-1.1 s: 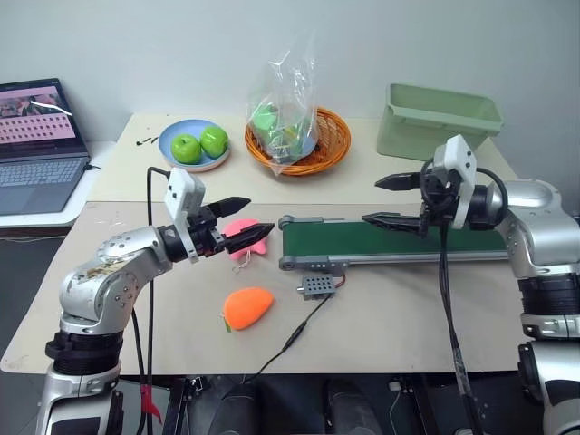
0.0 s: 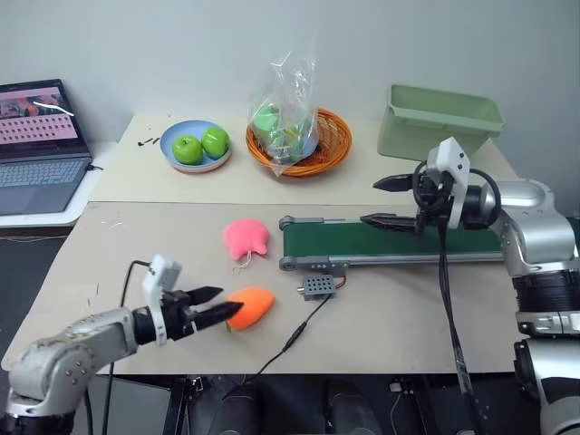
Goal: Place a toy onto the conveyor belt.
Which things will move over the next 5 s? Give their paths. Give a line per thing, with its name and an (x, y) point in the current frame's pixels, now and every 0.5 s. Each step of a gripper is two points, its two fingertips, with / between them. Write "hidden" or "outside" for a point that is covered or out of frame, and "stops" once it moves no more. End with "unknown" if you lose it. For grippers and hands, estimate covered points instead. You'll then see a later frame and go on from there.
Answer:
orange carrot plush toy: (247, 308) (247, 308) (250, 309) (248, 295) (241, 217) (262, 173) (301, 216) (315, 223) (345, 229) (384, 227) (439, 227)
left gripper: (224, 289)/(244, 304) (222, 277)/(227, 274) (243, 299)/(250, 292) (241, 295)/(245, 291) (234, 221)/(238, 219) (252, 172)/(258, 178) (301, 214)/(298, 219) (312, 216)/(308, 224) (310, 196)/(314, 222) (262, 176)/(286, 205) (241, 186)/(267, 212)
right gripper: (372, 186)/(360, 218) (372, 188)/(360, 219) (373, 188)/(361, 219) (376, 188)/(362, 220) (377, 187)/(363, 219) (380, 186)/(364, 218) (386, 189)/(368, 222) (389, 194)/(372, 228) (387, 191)/(372, 226) (382, 182)/(366, 217) (365, 178)/(353, 214)

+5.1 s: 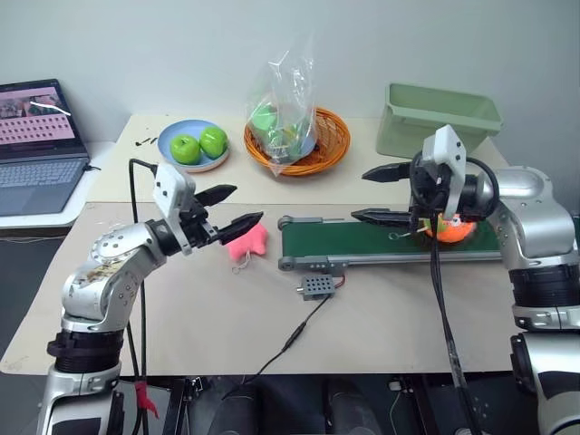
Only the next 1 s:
orange carrot plush toy: (449, 227) (492, 227) (540, 224)
left gripper: (237, 188)/(264, 213) (253, 198)/(274, 226) (255, 200)/(275, 227)

